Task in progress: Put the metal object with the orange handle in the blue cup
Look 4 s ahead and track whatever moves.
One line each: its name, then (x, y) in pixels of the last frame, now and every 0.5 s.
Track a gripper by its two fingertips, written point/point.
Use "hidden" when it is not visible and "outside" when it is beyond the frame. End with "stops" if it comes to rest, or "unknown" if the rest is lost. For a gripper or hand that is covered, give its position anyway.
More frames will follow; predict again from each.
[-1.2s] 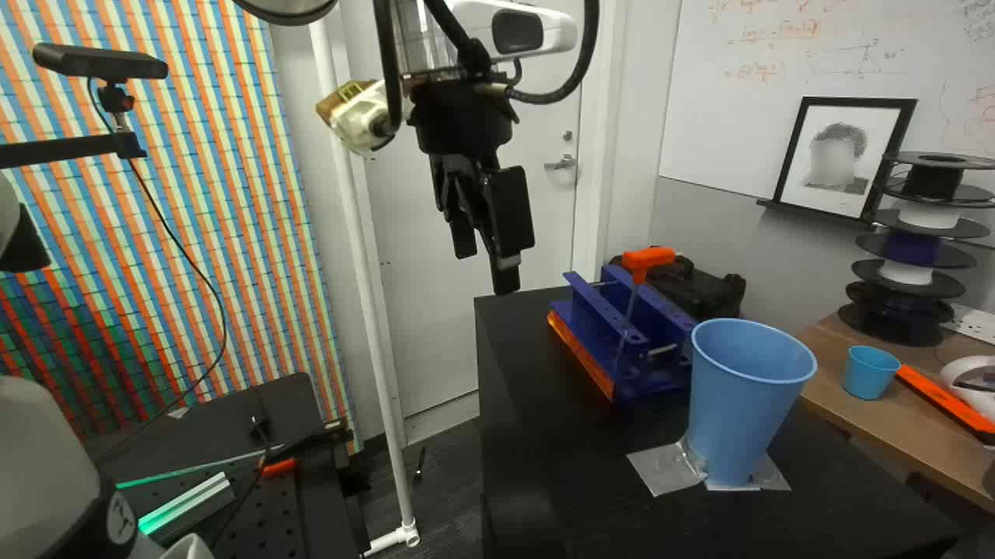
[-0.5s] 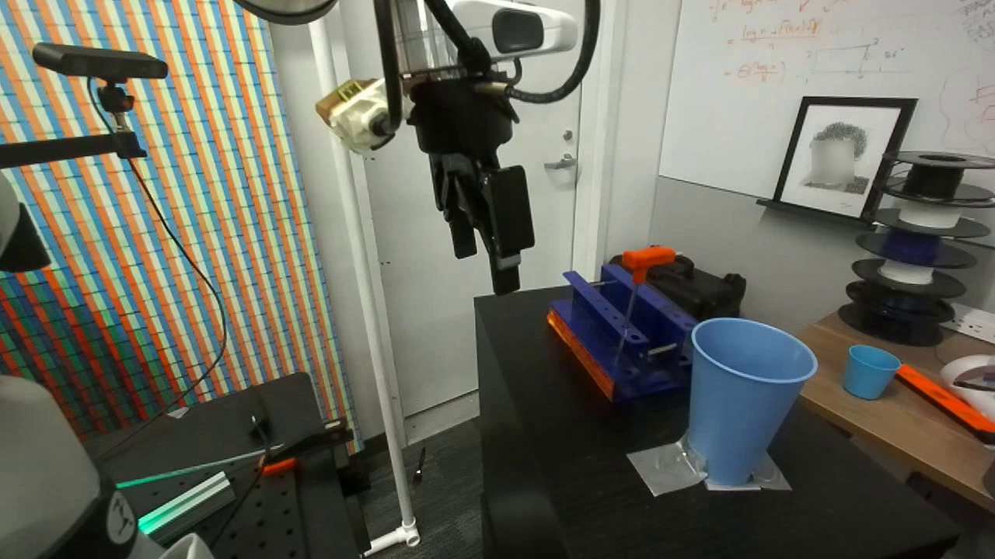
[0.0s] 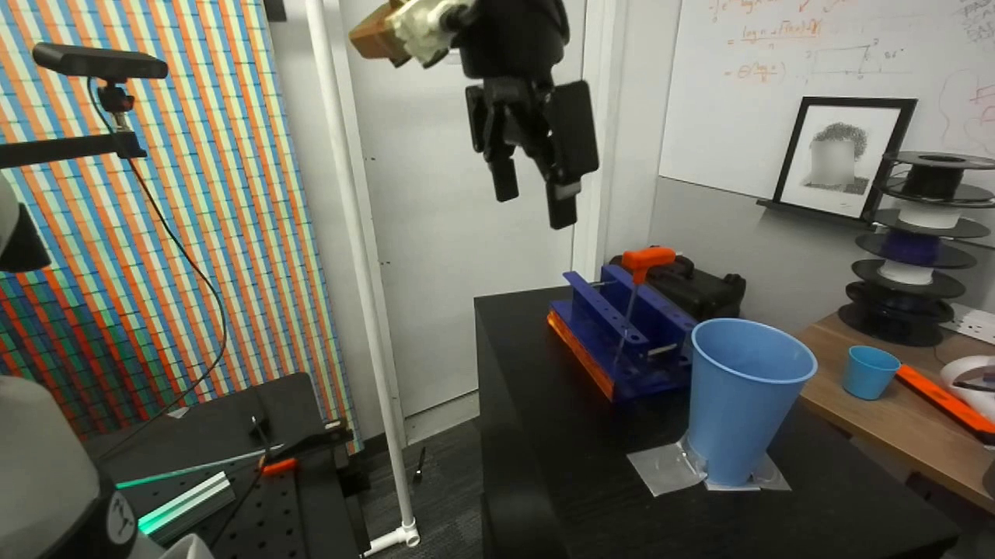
orange-handled hex key: (639, 284) (639, 284) (638, 286) (638, 286) (641, 270) (650, 214) (692, 125) (755, 164) (741, 289)
gripper: (562, 226)/(509, 204) (656, 197)/(595, 174) (664, 264)/(613, 230) (638, 303)/(614, 283) (641, 292)/(633, 285) (644, 236)/(635, 231) (692, 149)/(679, 147) (770, 184)/(752, 181) (747, 273)/(728, 264)

